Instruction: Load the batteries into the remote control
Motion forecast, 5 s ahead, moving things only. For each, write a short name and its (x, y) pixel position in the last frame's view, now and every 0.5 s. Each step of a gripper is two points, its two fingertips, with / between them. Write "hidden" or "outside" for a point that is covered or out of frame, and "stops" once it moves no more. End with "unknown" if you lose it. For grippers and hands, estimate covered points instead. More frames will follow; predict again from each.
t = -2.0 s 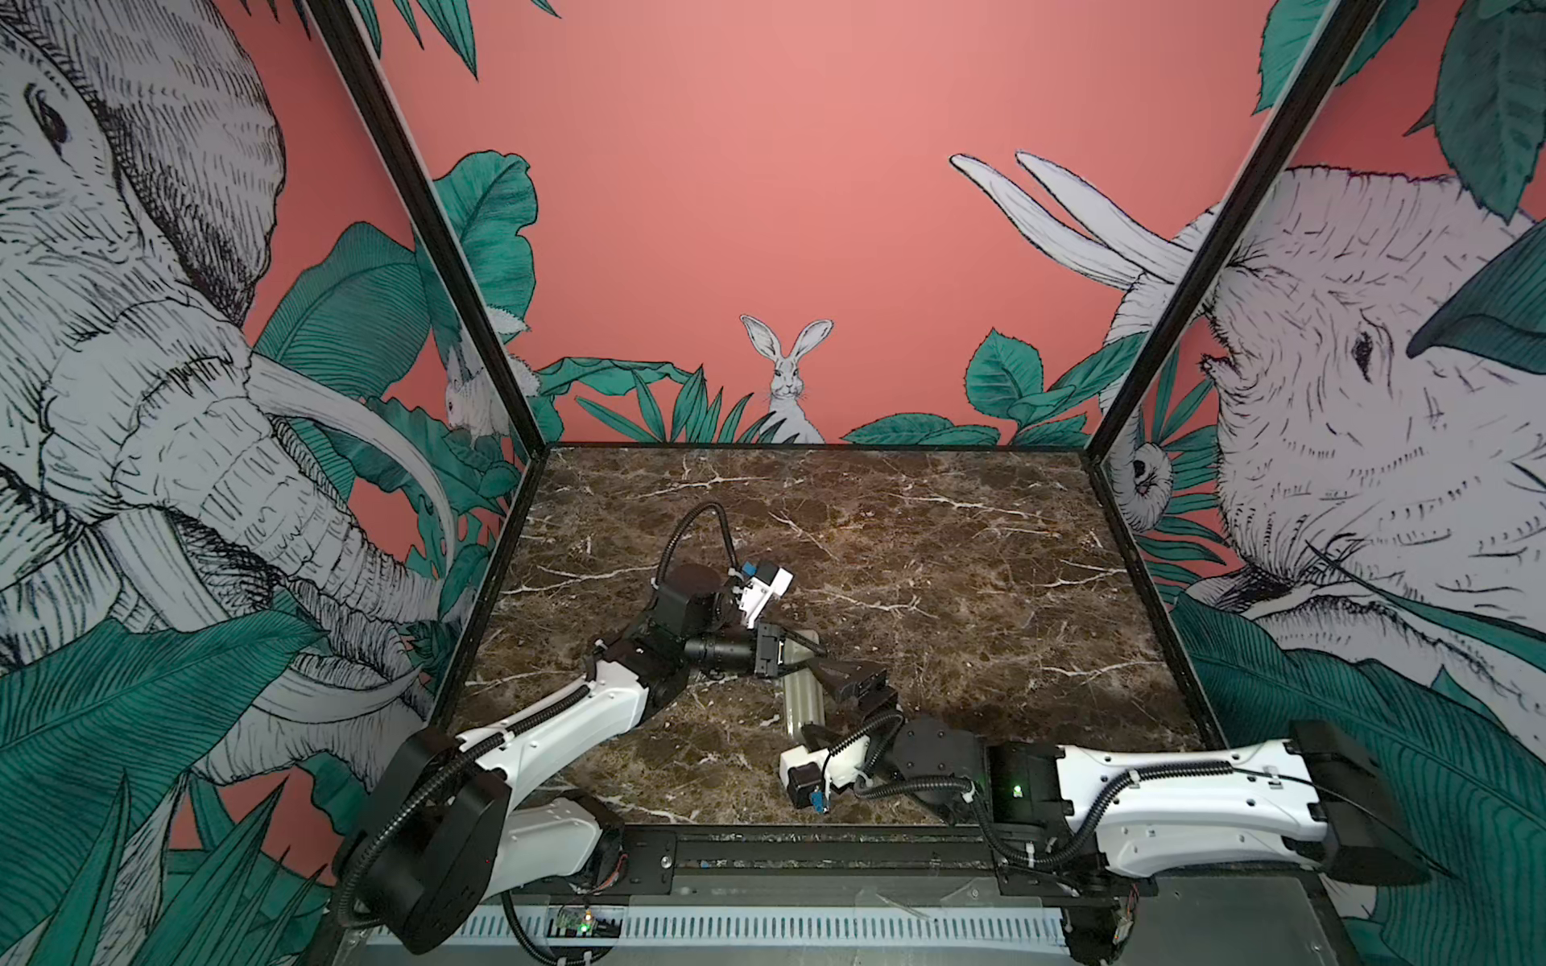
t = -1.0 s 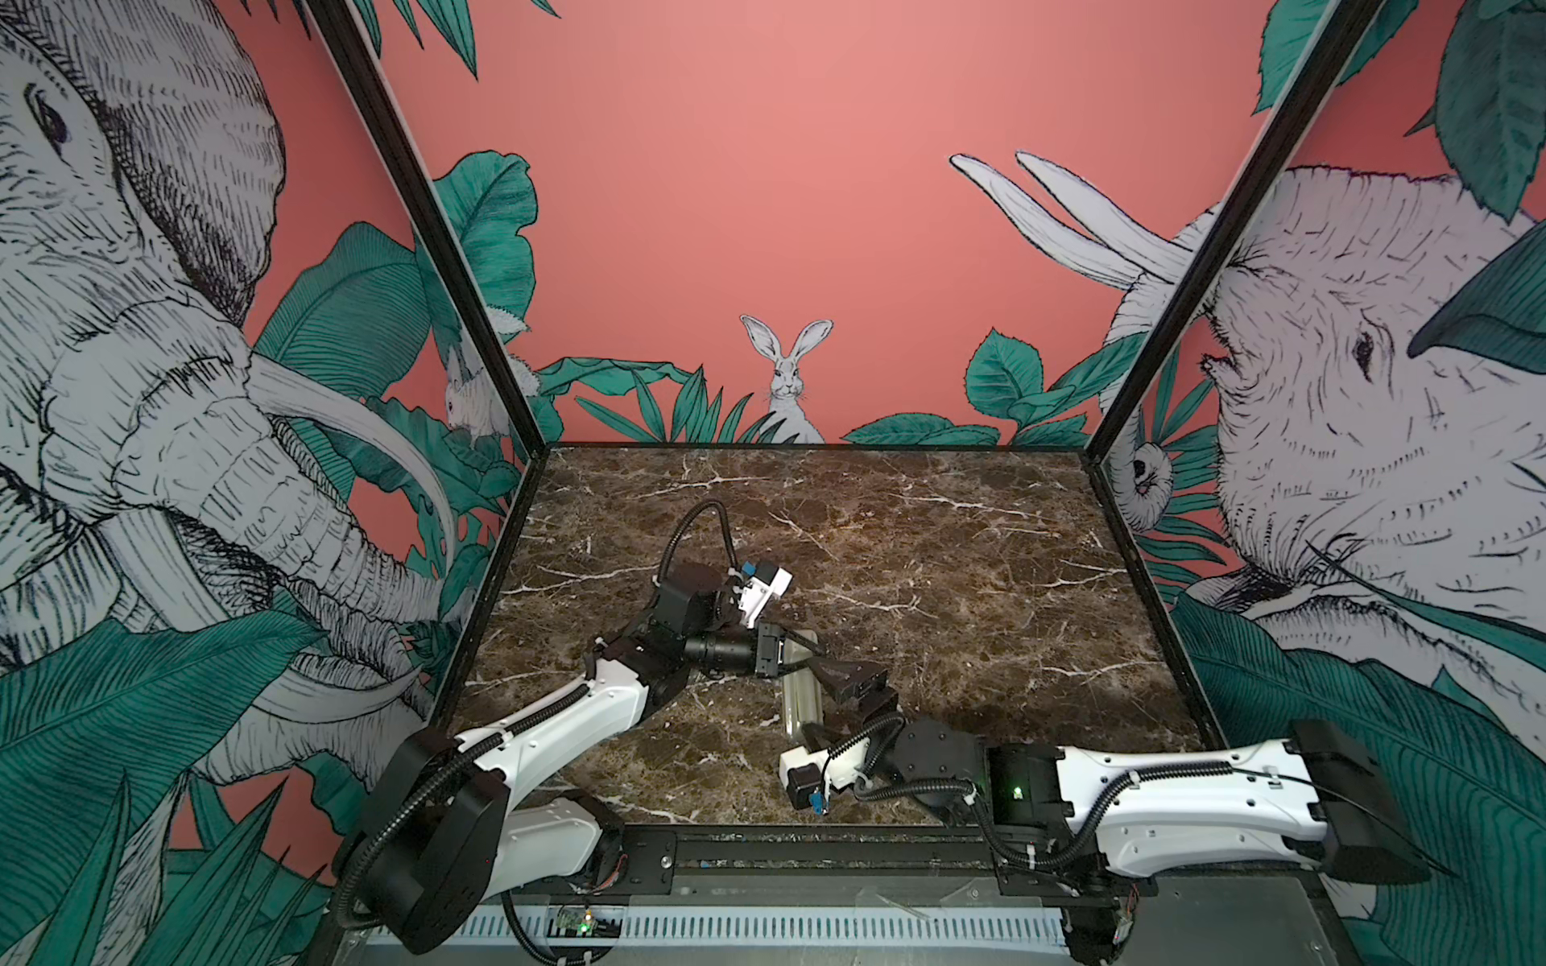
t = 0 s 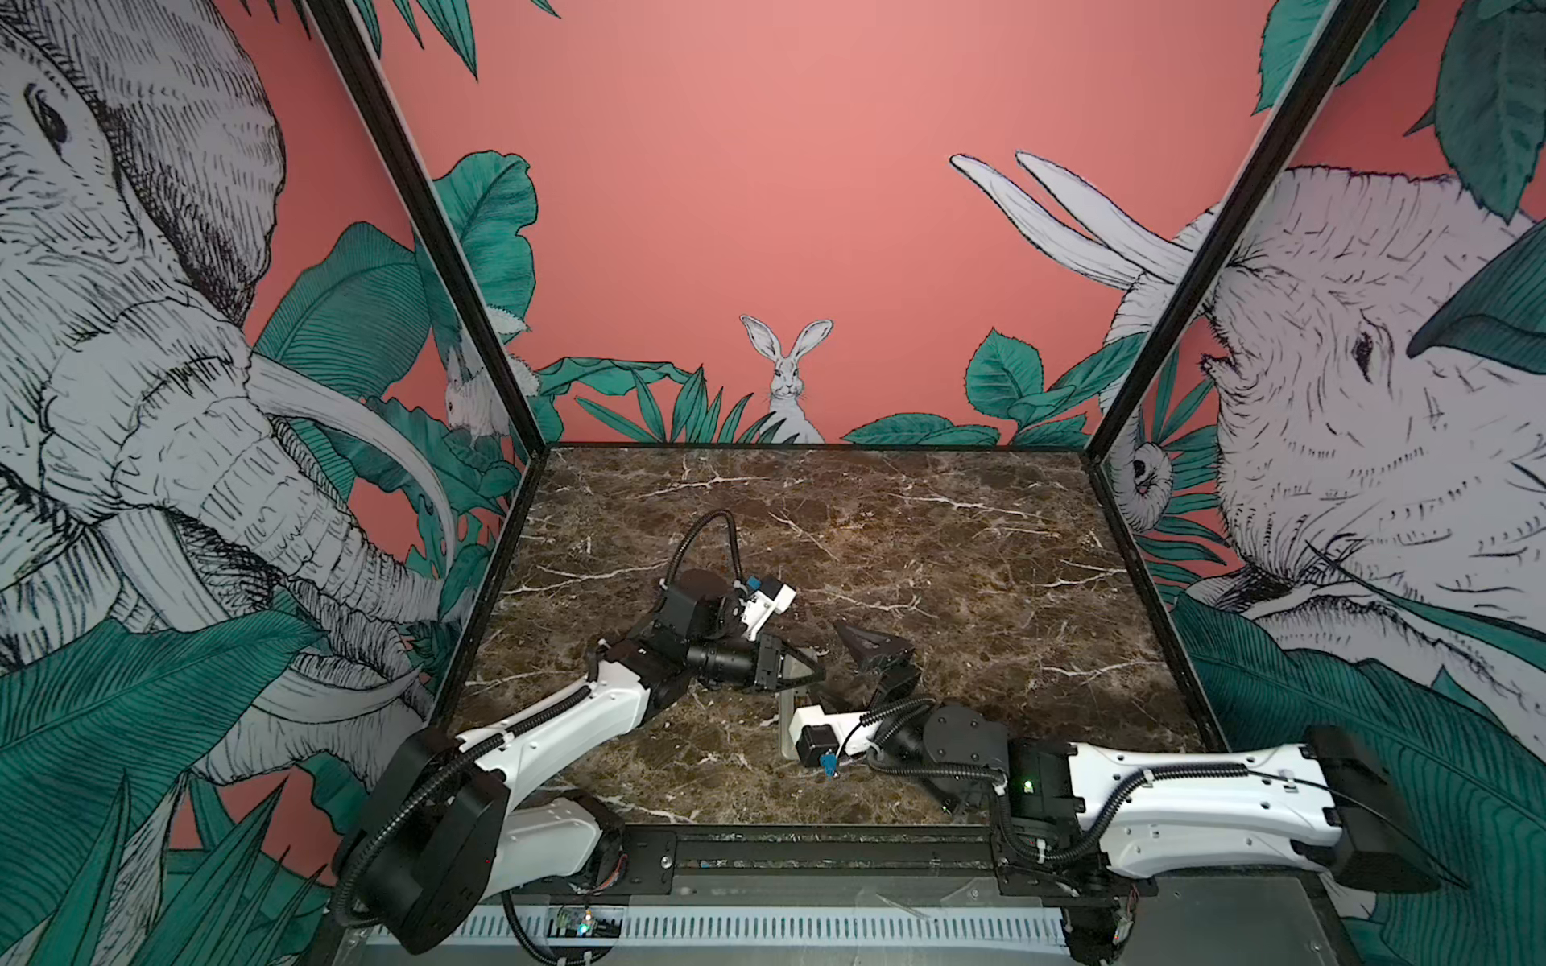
beige remote control: (797, 705) (797, 693) (783, 683) (761, 687) (739, 690) (734, 691) (734, 692) (734, 693) (730, 694) stops
orange and black battery: hidden (802, 700) (788, 693) (767, 698) (746, 702) (742, 704) (742, 704) (742, 705) (738, 706) stops
robot's left gripper: (819, 676)/(824, 674) (816, 665)/(821, 662) (796, 652)/(803, 651) (761, 638)/(769, 638) (743, 652)/(752, 652) (742, 665)/(750, 665) (742, 660)/(750, 661) (740, 659)/(749, 660) (737, 659)/(745, 660) stops
robot's right gripper: (808, 687)/(832, 628) (827, 686)/(855, 626) (882, 668)/(934, 611) (866, 701)/(917, 650) (827, 713)/(876, 674) (807, 720)/(854, 686) (805, 724)/(848, 695) (807, 729)/(844, 702) (822, 696)/(856, 674) (807, 712)/(837, 693) (793, 713)/(820, 695)

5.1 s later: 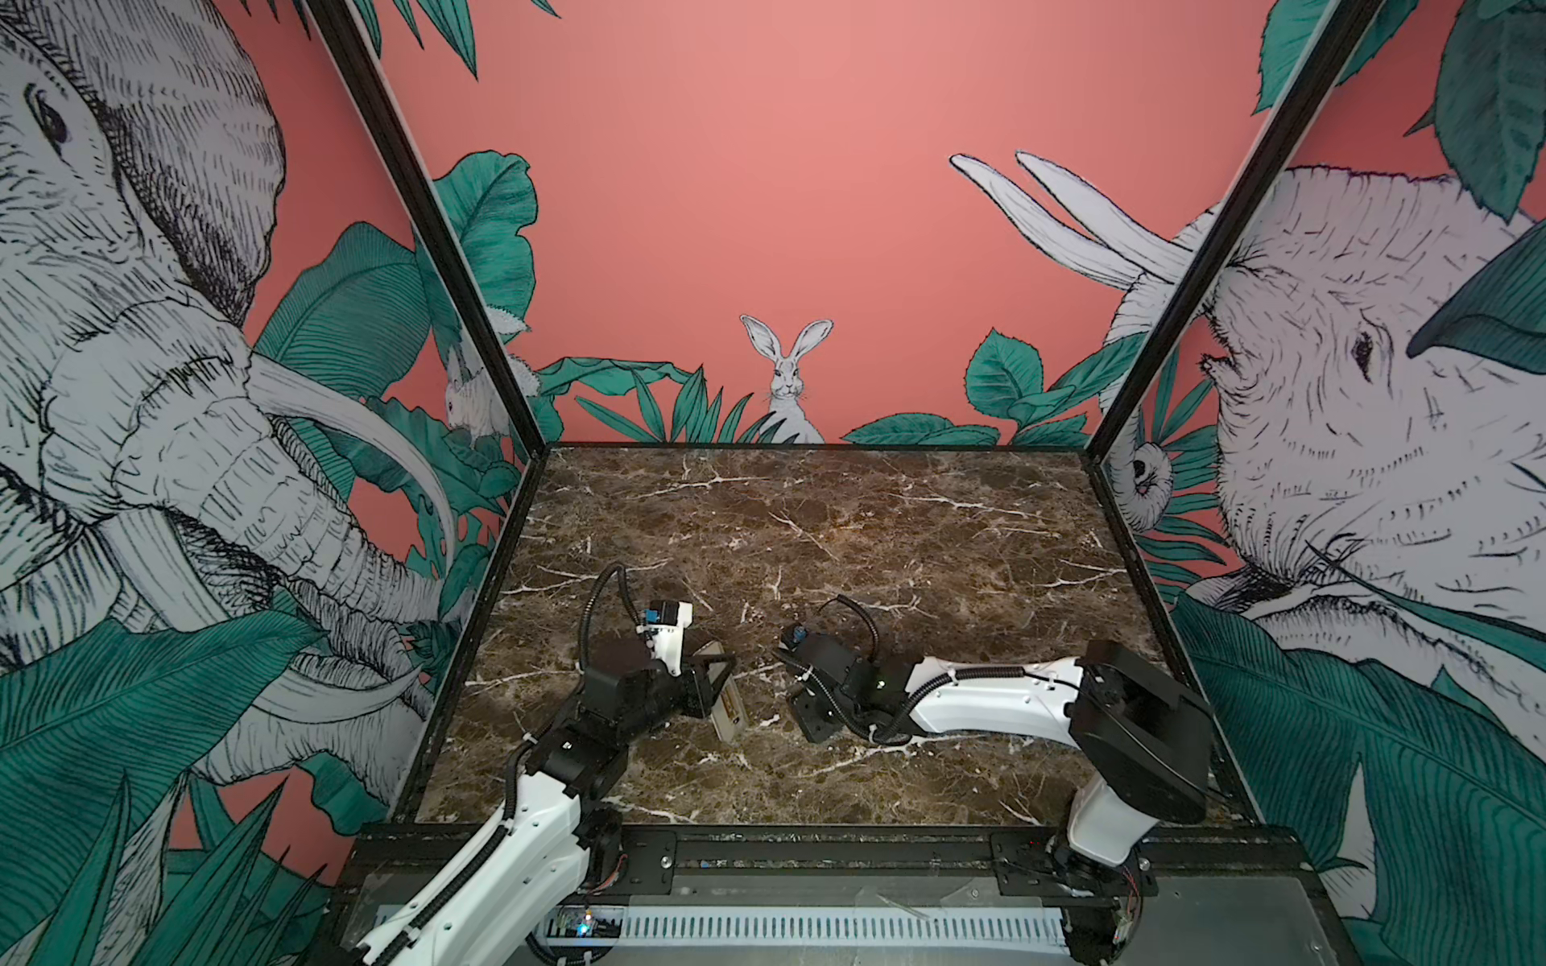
beige remote control: (720, 693) (716, 693) (715, 693) (713, 693) (713, 696) (714, 699) (728, 703) (749, 702) (768, 698) stops
orange and black battery: (727, 705) (723, 705) (722, 705) (721, 705) (720, 709) (722, 711) (734, 717) (753, 717) (773, 712) stops
robot's left gripper: (726, 659)/(735, 659) (720, 660)/(730, 660) (719, 660)/(729, 661) (719, 661)/(728, 662) (715, 664)/(724, 665) (714, 667)/(724, 669) (735, 673)/(743, 675) (759, 665)/(766, 668) (778, 667)/(786, 670) stops
robot's right gripper: (792, 712)/(819, 695) (791, 711)/(815, 696) (792, 711)/(815, 697) (784, 708)/(807, 694) (786, 703)/(802, 693) (794, 697)/(796, 695) (841, 689)/(843, 688) (877, 724)/(879, 723) (887, 733)/(889, 731) (877, 727)/(889, 720) (879, 720)/(888, 715)

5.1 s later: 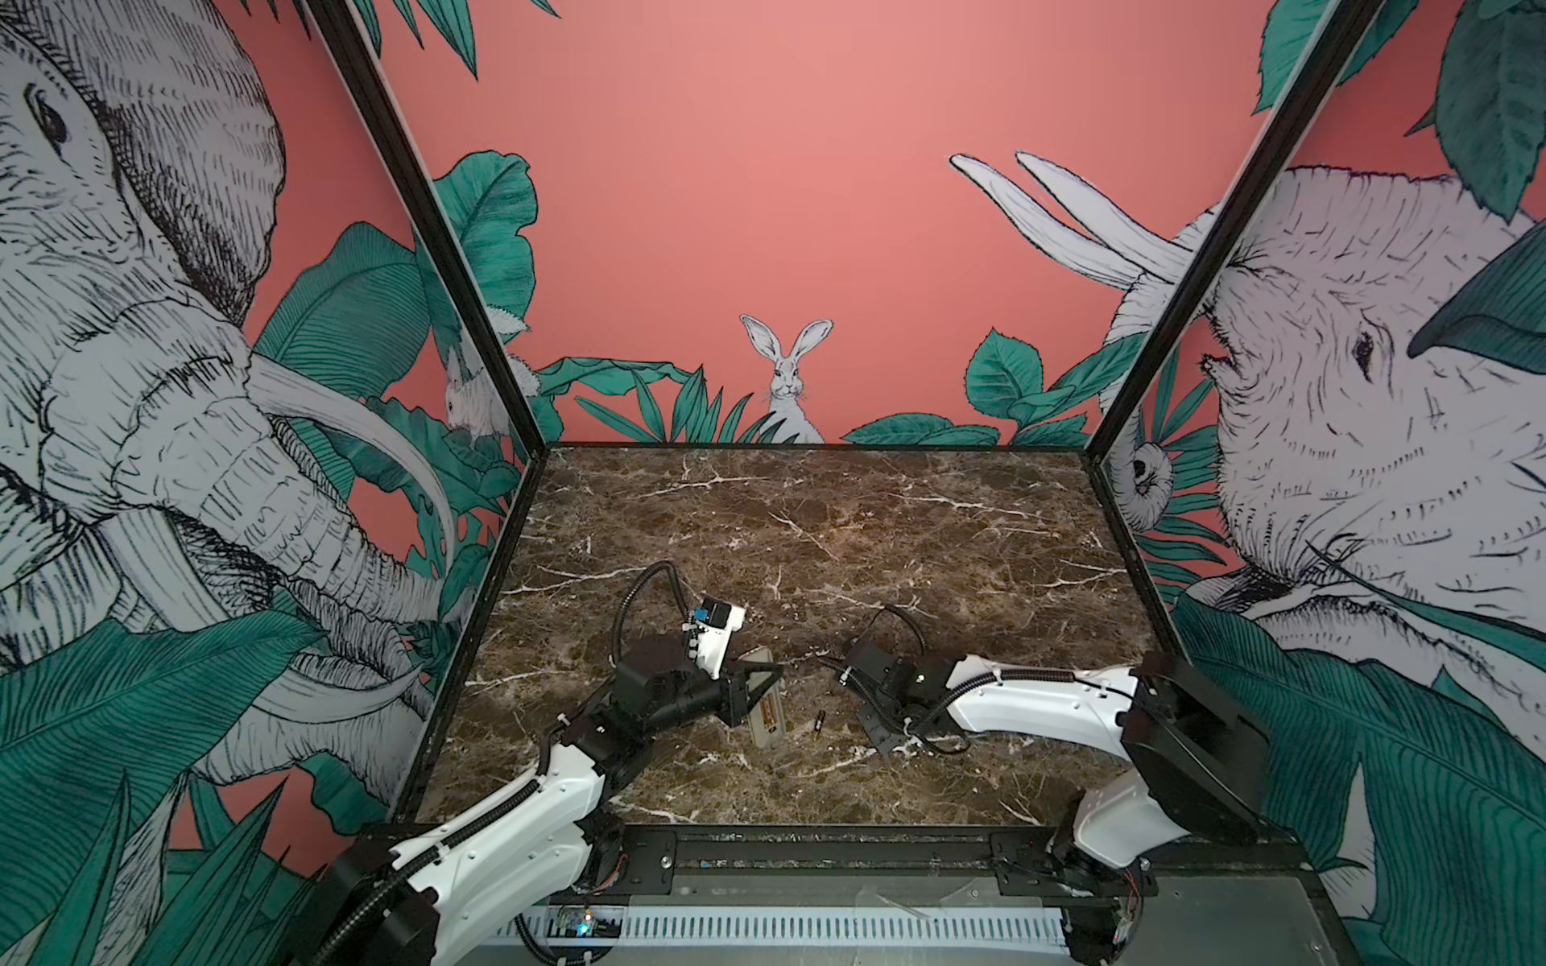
beige remote control: (763, 696) (763, 696) (767, 695) (780, 690) (792, 685) stops
orange and black battery: (768, 710) (768, 710) (772, 709) (786, 705) (800, 699) stops
robot's left gripper: (775, 665)/(783, 669) (775, 666)/(782, 670) (778, 660)/(785, 664) (788, 657)/(795, 659) (799, 652)/(805, 651) stops
robot's right gripper: (880, 720)/(889, 715) (882, 721)/(886, 718) (882, 716)/(884, 715) (864, 694)/(867, 692) (813, 677)/(815, 675) (798, 666)/(800, 664) (797, 668)/(799, 666) (798, 670)/(800, 668) (798, 670)/(800, 668) (799, 670)/(804, 665) (798, 677)/(814, 661)

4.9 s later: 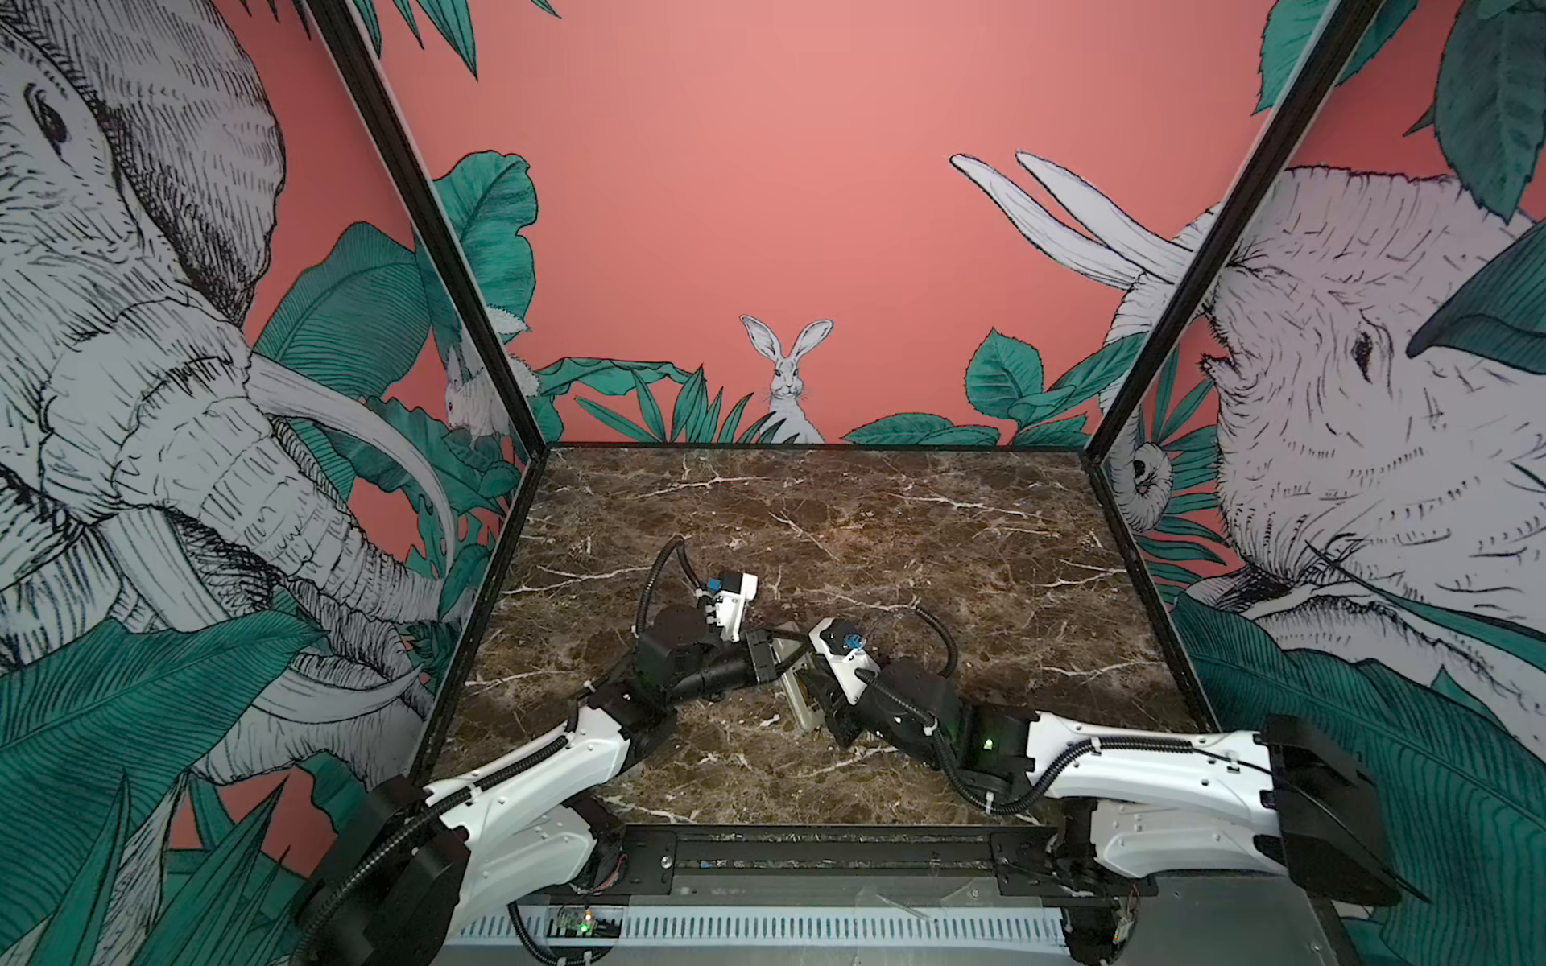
beige remote control: (795, 681) (795, 681) (797, 688) (798, 716) (794, 725) (791, 726) (788, 728) stops
orange and black battery: (804, 693) (804, 693) (804, 703) (801, 734) (796, 745) (793, 748) (792, 750) (790, 753) (788, 755) hidden hidden
robot's left gripper: (806, 643)/(812, 641) (806, 644)/(812, 642) (811, 655)/(817, 655) (816, 689)/(822, 689) (815, 699)/(820, 700) (814, 700)/(820, 700) (814, 702)/(819, 702) (811, 706)/(817, 706) (809, 708)/(815, 708) stops
robot's right gripper: (799, 674)/(811, 662) (800, 687)/(827, 657) (818, 712)/(839, 669) (816, 739)/(825, 699) (803, 737)/(808, 711) (798, 743)/(801, 724) (794, 745)/(797, 729) (794, 747)/(796, 732) (792, 750)/(793, 735) (787, 755)/(788, 741) (785, 754)/(786, 745)

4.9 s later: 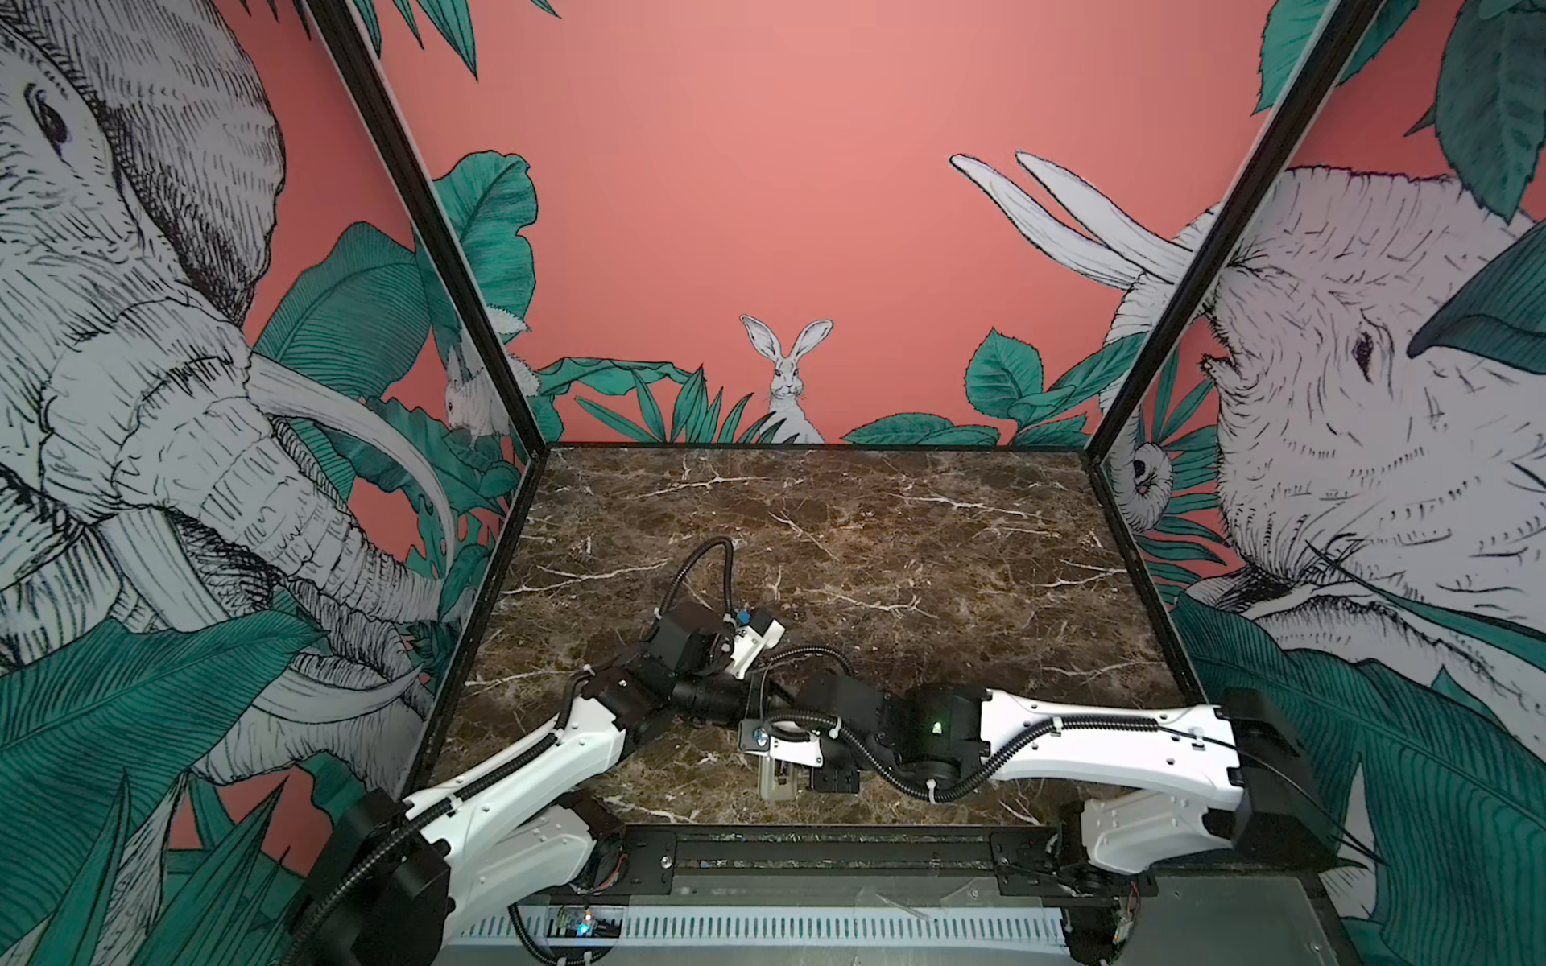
beige remote control: (780, 737) (778, 737) (778, 736) (781, 734) (787, 728) (785, 710) (787, 695) stops
orange and black battery: hidden hidden hidden hidden (792, 749) (790, 728) (794, 710) stops
robot's left gripper: (802, 714)/(809, 714) (800, 714)/(807, 714) (798, 715)/(805, 715) (802, 705)/(809, 705) (807, 696)/(813, 696) (799, 679)/(806, 680) (798, 661)/(805, 661) stops
robot's right gripper: (786, 755)/(786, 745) (784, 752)/(785, 745) (783, 750)/(783, 746) (788, 749)/(789, 735) (801, 739)/(805, 719) (823, 724)/(853, 681) (800, 719)/(836, 687) (792, 706)/(824, 681) (792, 704)/(810, 690) (795, 700)/(805, 692) (788, 711)/(817, 687)

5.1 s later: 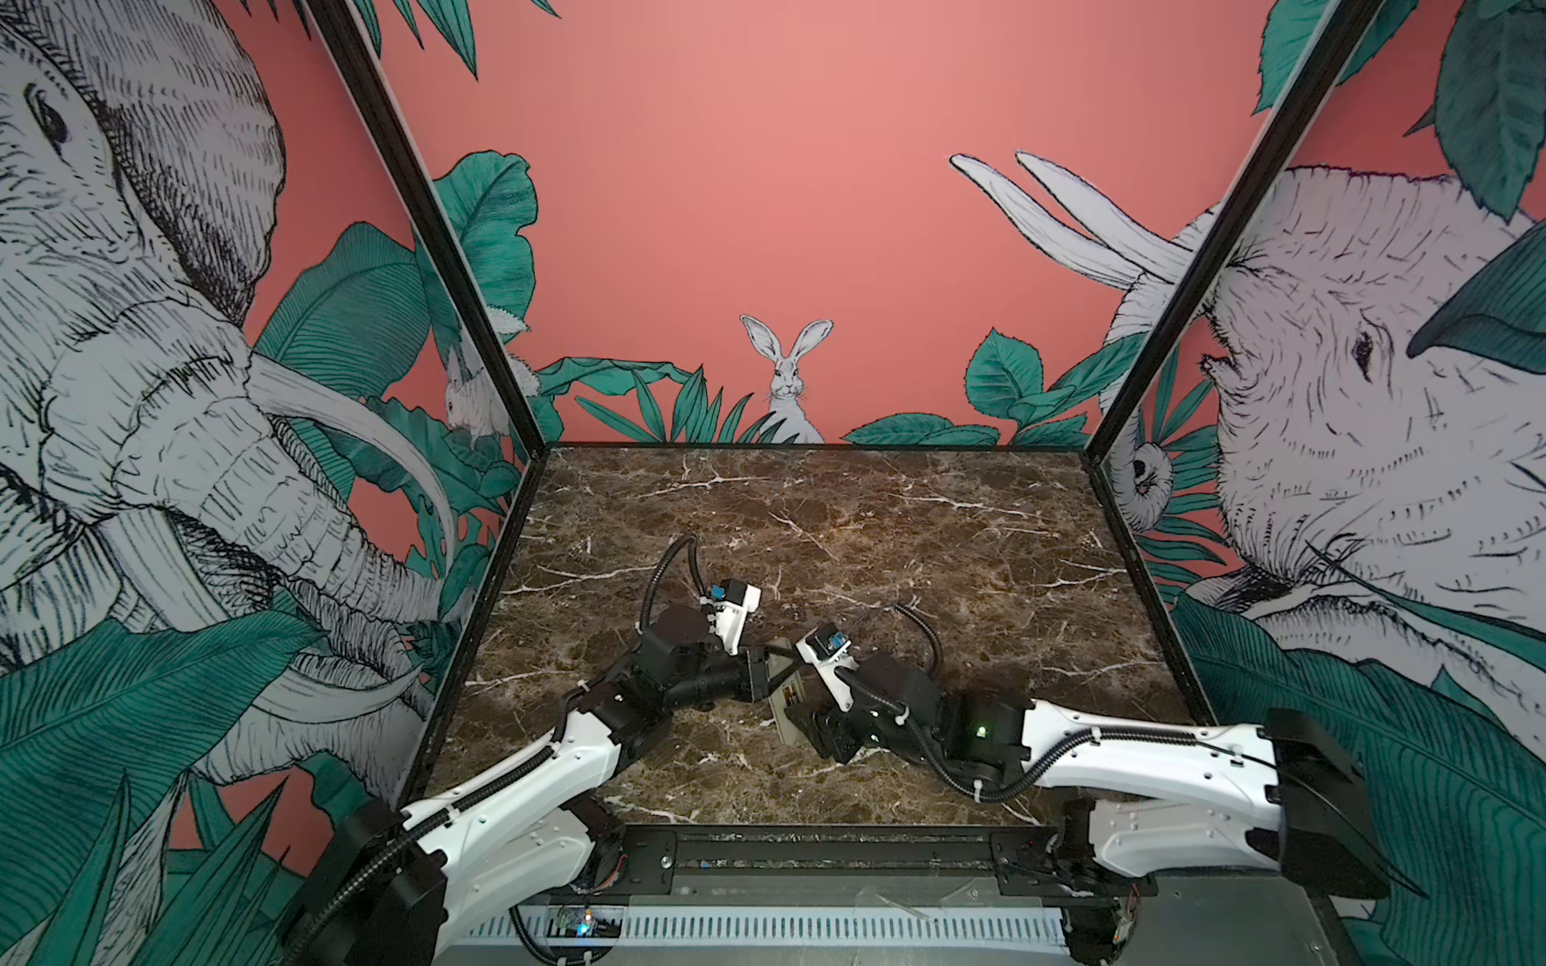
beige remote control: (788, 693) (749, 683) stops
orange and black battery: (795, 705) (758, 693) (751, 700) stops
small dark battery: (792, 708) (754, 696) stops
robot's left gripper: (795, 659)/(802, 659) (751, 651)/(759, 649) (742, 660)/(750, 658) (744, 660)/(751, 659) (746, 657)/(753, 656) (749, 662)/(755, 661) (748, 662)/(754, 662) (747, 663)/(754, 663) (746, 672)/(753, 672) (745, 669)/(752, 668) (747, 659)/(753, 658)
robot's right gripper: (786, 713)/(814, 687) (814, 745)/(840, 711) (808, 729)/(830, 713) (805, 734)/(824, 723) (806, 740)/(826, 728) (807, 736)/(822, 727) (809, 733)/(822, 726) (820, 728)/(825, 725) (830, 729)/(832, 727) (824, 734)/(826, 732) (783, 714)/(785, 711)

